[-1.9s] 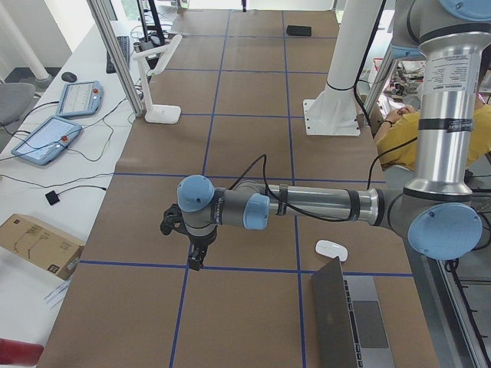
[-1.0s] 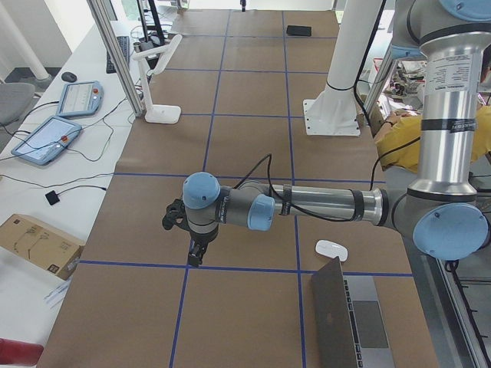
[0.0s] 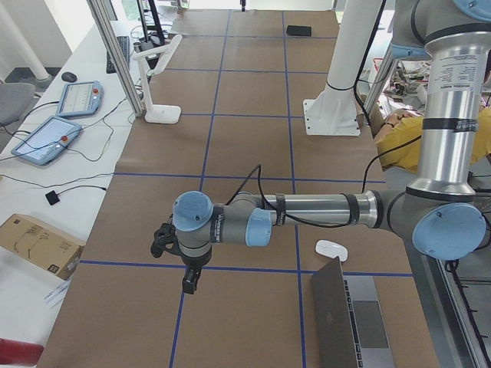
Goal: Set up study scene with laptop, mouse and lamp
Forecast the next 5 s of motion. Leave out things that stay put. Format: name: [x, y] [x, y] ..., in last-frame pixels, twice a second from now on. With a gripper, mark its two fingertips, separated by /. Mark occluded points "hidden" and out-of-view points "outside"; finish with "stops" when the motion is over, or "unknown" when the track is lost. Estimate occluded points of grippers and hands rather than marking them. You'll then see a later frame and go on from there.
robot's left gripper: [193, 288]/[203, 259] [224, 314]/[220, 281] [308, 324]/[283, 296] [369, 318]/[338, 301] [379, 317]/[350, 308] [379, 318]/[351, 312] [378, 318]/[351, 314] [377, 320]/[350, 316] [376, 325]/[350, 321] [374, 331]/[350, 327] [361, 330]/[358, 330]

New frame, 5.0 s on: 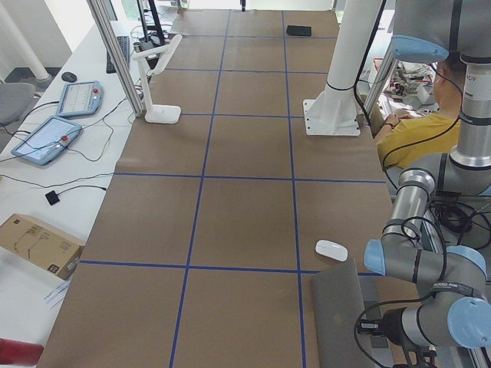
grey laptop: [347, 326] [334, 324] [322, 323] [293, 310] [247, 287] [203, 262] [185, 197] [189, 161] [196, 146] [203, 134] [206, 130]
robot's left gripper: [361, 330]/[358, 330] [356, 331]/[354, 331] [342, 331]/[341, 330] [306, 320]/[304, 319] [252, 289]/[250, 288] [190, 231]/[189, 230] [167, 166]/[165, 166] [172, 125]/[170, 125] [181, 109]/[180, 108] [193, 98]/[191, 98] [197, 95]/[196, 94]

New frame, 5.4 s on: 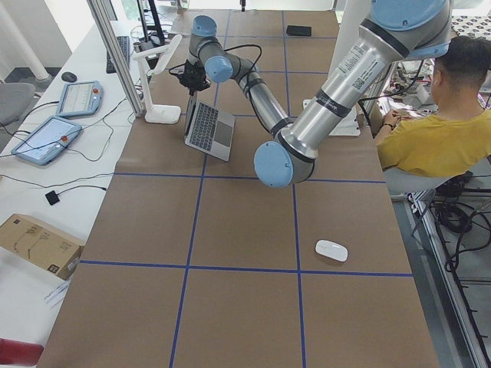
grey laptop: [207, 127] [203, 127] [199, 127] stops
robot's left gripper: [192, 95]/[191, 95] [187, 98]/[186, 98] [184, 103]/[183, 103] [185, 107]/[184, 106] [188, 109]/[181, 106] [195, 105]/[177, 97] [207, 111]/[190, 98] [224, 136]/[211, 117] [246, 173]/[242, 150] [264, 201]/[268, 178] [267, 204]/[272, 180]

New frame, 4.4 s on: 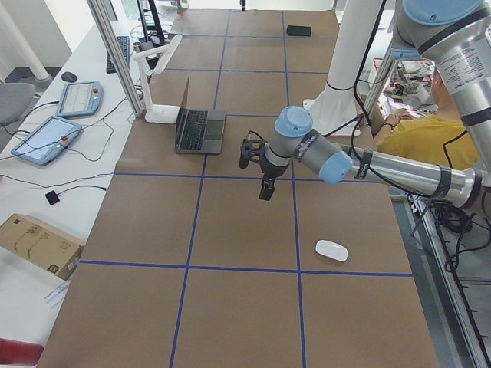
robot's left gripper: [262, 198]/[265, 175] [267, 206]/[272, 182] [273, 198]/[279, 175] [295, 219]/[301, 198] [317, 238]/[324, 217] [325, 251]/[332, 230] [325, 260]/[333, 239] [326, 259]/[334, 238] [327, 260]/[334, 240] stops

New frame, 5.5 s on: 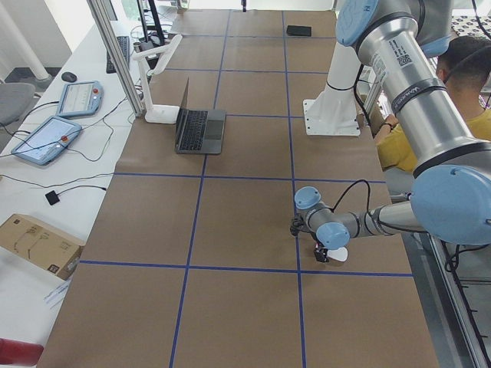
robot's left gripper: [326, 261]/[333, 241] [322, 251]/[329, 231] [313, 245]/[319, 224] [298, 243]/[306, 222] [272, 242]/[282, 222] [263, 246]/[273, 224] [256, 256]/[264, 233] [255, 258]/[263, 235] stops
robot's right gripper: [245, 14]/[243, 7] [242, 12]/[240, 6] [245, 13]/[243, 7] [261, 16]/[259, 11] [274, 18]/[273, 14] [263, 17]/[270, 13] [264, 13]/[274, 10] [265, 10]/[277, 9] [269, 9]/[280, 8] [275, 12]/[287, 10] [280, 15]/[292, 13]

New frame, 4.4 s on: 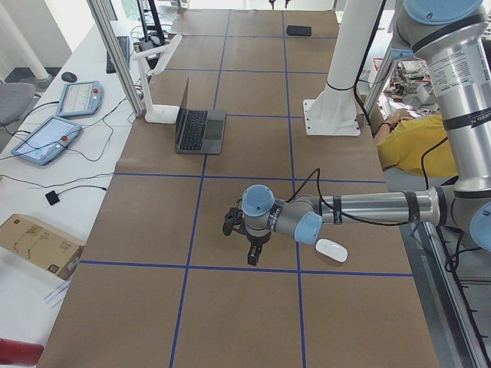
robot's right gripper: [274, 11]/[285, 10] [279, 14]/[291, 12] [281, 18]/[292, 15] [283, 23]/[294, 19] [286, 25]/[296, 21] [287, 28]/[296, 23] [289, 27]/[297, 22] [290, 27]/[296, 23] [290, 28]/[295, 24] [289, 28]/[290, 28] [284, 27]/[284, 27]

